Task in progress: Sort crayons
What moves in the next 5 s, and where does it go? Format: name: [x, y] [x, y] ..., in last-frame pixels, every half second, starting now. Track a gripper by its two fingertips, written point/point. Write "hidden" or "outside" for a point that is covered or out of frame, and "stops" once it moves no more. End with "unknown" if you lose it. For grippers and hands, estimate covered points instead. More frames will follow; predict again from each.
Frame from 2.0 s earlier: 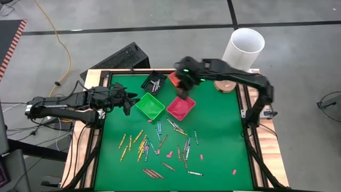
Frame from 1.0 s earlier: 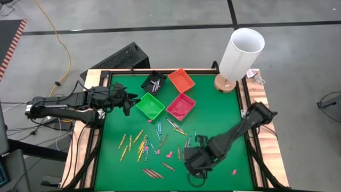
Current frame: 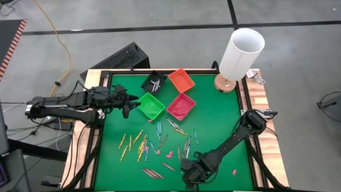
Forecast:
robot's right gripper: [191, 177]/[192, 172] [194, 179]/[194, 171] [194, 175]/[195, 170] [195, 173]/[195, 172] [194, 170]/[194, 170] [182, 136]/[182, 136] [162, 97]/[162, 97] [153, 82]/[153, 82] [151, 83]/[151, 83] [153, 81]/[155, 81] [162, 92]/[164, 90]

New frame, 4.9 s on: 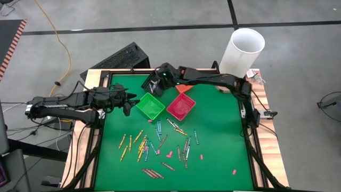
white crayon: [177, 127] [177, 127] [177, 127] hidden hidden hidden hidden hidden [172, 124] [167, 109] [161, 87]
robot's right gripper: [157, 87]/[159, 85] [182, 114]/[183, 111] [181, 127]/[184, 122] [179, 129]/[182, 125] [179, 130]/[182, 125] [179, 130]/[182, 125] [180, 130]/[182, 127] [181, 129]/[181, 128] [179, 130]/[179, 130] [169, 112]/[169, 112] [163, 86]/[163, 86]

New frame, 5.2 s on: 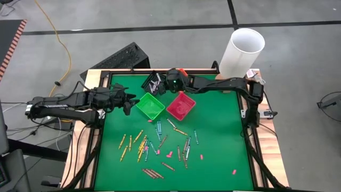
white crayon: [159, 79] [154, 78] [154, 79] hidden hidden [155, 84] stops
robot's right gripper: [161, 82]/[161, 82] [155, 81]/[155, 81] [157, 80]/[157, 80] [157, 80]/[158, 79] [154, 83]/[156, 82] [170, 100]/[172, 97] [179, 127]/[181, 124] [168, 128]/[171, 123] [169, 127]/[172, 122] [171, 124]/[174, 120] [172, 125]/[173, 124]

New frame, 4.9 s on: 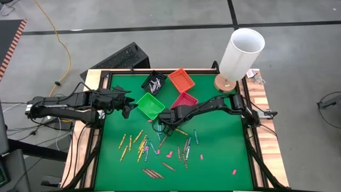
robot's left gripper: [135, 100]/[138, 105] [135, 100]/[138, 104] [135, 100]/[138, 104] [135, 99]/[138, 103] [134, 97]/[138, 101] [134, 97]/[138, 100] [134, 97]/[138, 100] [133, 104]/[136, 109] [135, 126]/[137, 131] [131, 132]/[135, 137] [134, 134]/[138, 139]
robot's right gripper: [172, 125]/[174, 123] [171, 124]/[171, 124] [164, 113]/[164, 113] [158, 87]/[158, 87] [155, 77]/[155, 77] [154, 78]/[154, 78] [153, 78]/[155, 77] [167, 76]/[169, 73] [189, 74]/[191, 71] [180, 97]/[181, 94] [181, 95]/[182, 91]

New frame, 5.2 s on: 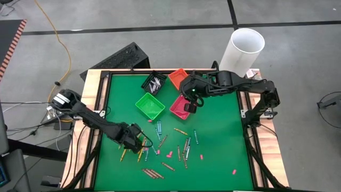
yellow crayon: [138, 136] [138, 137] [140, 130] [142, 109] [139, 86] [142, 83] [145, 80] [150, 71] [166, 61] [170, 68] [174, 76]
robot's left gripper: [133, 136]/[137, 141] [135, 141]/[136, 142] [141, 139]/[141, 139] [142, 105]/[142, 105] [140, 90]/[141, 90] [144, 88]/[144, 88] [146, 86]/[146, 87] [142, 83]/[146, 87] [138, 81]/[144, 86] [139, 82]/[144, 87] [139, 86]/[144, 91]
robot's right gripper: [182, 95]/[183, 91] [183, 95]/[183, 91] [181, 94]/[182, 91] [170, 86]/[170, 82] [148, 90]/[147, 84] [141, 88]/[140, 81] [141, 82]/[141, 82] [144, 69]/[144, 69] [170, 60]/[170, 60] [177, 75]/[177, 75] [178, 80]/[180, 78]

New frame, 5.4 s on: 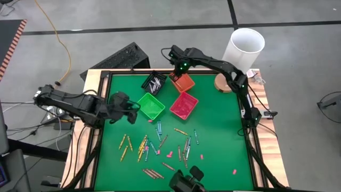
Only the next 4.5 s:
yellow crayon: [122, 141] [122, 141] [122, 141] hidden hidden hidden hidden [141, 92] [143, 87] [144, 83]
yellow crayon: [130, 143] [130, 143] hidden hidden hidden hidden hidden [138, 145] stops
robot's left gripper: [134, 105]/[139, 109] [120, 126]/[126, 129] [122, 139]/[128, 143] [119, 142]/[124, 145] [119, 144]/[123, 146] [122, 145]/[122, 145] [135, 135]/[135, 135] [142, 99]/[142, 99] [143, 86]/[143, 86] [147, 85]/[147, 85]
robot's right gripper: [176, 75]/[179, 72] [174, 62]/[177, 59] [175, 61]/[179, 57] [174, 63]/[177, 60] [174, 65]/[177, 61] [174, 65]/[177, 61] [173, 59]/[175, 55] [175, 61]/[175, 56] [156, 79]/[155, 72] [142, 84]/[142, 77]

